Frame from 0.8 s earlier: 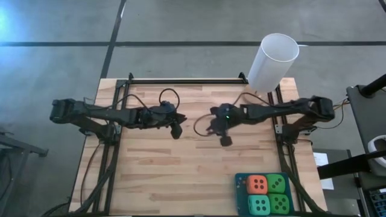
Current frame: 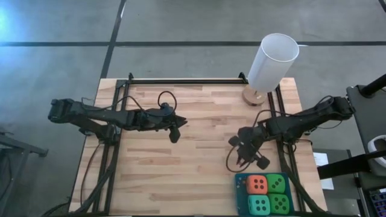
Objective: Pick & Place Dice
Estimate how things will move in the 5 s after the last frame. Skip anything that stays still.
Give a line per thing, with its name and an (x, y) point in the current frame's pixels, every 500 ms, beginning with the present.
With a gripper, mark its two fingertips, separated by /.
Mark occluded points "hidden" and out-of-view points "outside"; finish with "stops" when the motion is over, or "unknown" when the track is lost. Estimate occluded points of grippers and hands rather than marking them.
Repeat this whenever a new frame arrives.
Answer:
small red die: (242, 161) (243, 166) (244, 172) (244, 176) (244, 181) stops
robot's left gripper: (186, 120)/(187, 122) (187, 122)/(188, 124) (187, 123)/(188, 126) (187, 123)/(188, 126) (187, 123)/(188, 126) (184, 124)/(185, 125) (171, 124)/(171, 124) (157, 121)/(157, 121) (151, 120)/(151, 120) (146, 118)/(146, 118) (142, 117)/(142, 117)
robot's right gripper: (240, 166)/(238, 165) (244, 173)/(242, 172) (245, 175)/(241, 173) (246, 178)/(241, 175) (242, 179)/(239, 177) (236, 172)/(235, 171) (234, 151)/(234, 151) (246, 142)/(246, 142) (254, 136)/(254, 136) (265, 130)/(265, 130) (263, 131)/(263, 131)

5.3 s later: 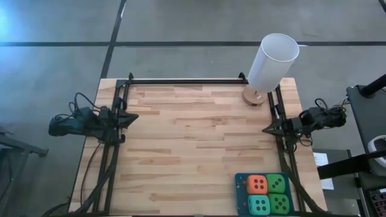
robot's left gripper: (139, 116)/(139, 116) (148, 122)/(148, 123) (151, 125)/(151, 126) stops
robot's right gripper: (262, 132)/(262, 132) (253, 138)/(253, 138) (246, 140)/(246, 140) stops

